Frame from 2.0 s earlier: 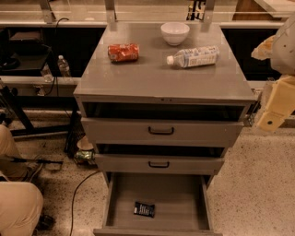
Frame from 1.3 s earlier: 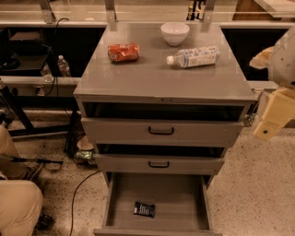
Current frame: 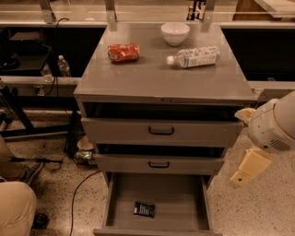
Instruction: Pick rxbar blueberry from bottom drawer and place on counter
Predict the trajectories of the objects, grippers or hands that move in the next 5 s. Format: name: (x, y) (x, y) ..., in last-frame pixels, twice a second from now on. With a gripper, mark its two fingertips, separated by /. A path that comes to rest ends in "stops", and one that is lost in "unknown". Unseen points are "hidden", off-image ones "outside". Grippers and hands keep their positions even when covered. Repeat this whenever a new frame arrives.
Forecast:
robot gripper: (236, 115)/(232, 183) (227, 142)/(218, 202) (207, 171)/(190, 224) (198, 176)/(180, 224) (190, 180)/(173, 225) (181, 187)/(167, 228) (171, 198)/(158, 234) (170, 196)/(158, 232) (170, 189)/(158, 225) (166, 186)/(154, 221) (162, 185)/(151, 218)

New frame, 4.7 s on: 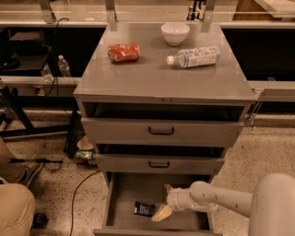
dark blue rxbar snack bar: (144, 209) (144, 209) (144, 209) (144, 209) (144, 209) (144, 209) (144, 210) (145, 210) (146, 206) (148, 202) (155, 196)
robot gripper: (165, 186)/(153, 219) (161, 184)/(149, 218) (156, 186)/(146, 219) (152, 188)/(144, 221) (149, 190)/(141, 223) (146, 191)/(139, 223) (145, 190)/(137, 221) (144, 191)/(137, 215) (142, 194)/(137, 211) (143, 194)/(140, 206) (149, 188)/(147, 201)

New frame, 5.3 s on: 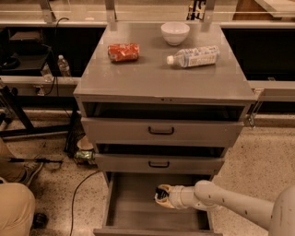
dark blue rxbar snack bar: (165, 195) (166, 198) (175, 198) (183, 196) (184, 195) (192, 178) (202, 155) (202, 149) (200, 132) (196, 115) (190, 96)
robot gripper: (158, 187)/(156, 201) (160, 188)/(158, 203) (169, 187)/(166, 203) (178, 185)/(173, 201) (178, 183)/(173, 200) (185, 165)/(180, 182) (195, 141)/(189, 159) (194, 135)/(189, 153) (191, 119)/(186, 136) (187, 102)/(182, 120) (178, 85)/(175, 104)

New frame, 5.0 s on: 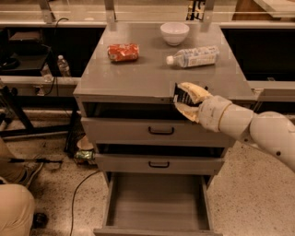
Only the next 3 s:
dark blue rxbar snack bar: (190, 96) (180, 74) (172, 62) (164, 56) (159, 58) (156, 62) (153, 67)
robot gripper: (178, 85)/(175, 104) (167, 64)/(167, 84) (158, 53)/(160, 73) (149, 48)/(155, 68) (145, 51)/(152, 69) (143, 58)/(152, 74) (141, 65)/(152, 79)

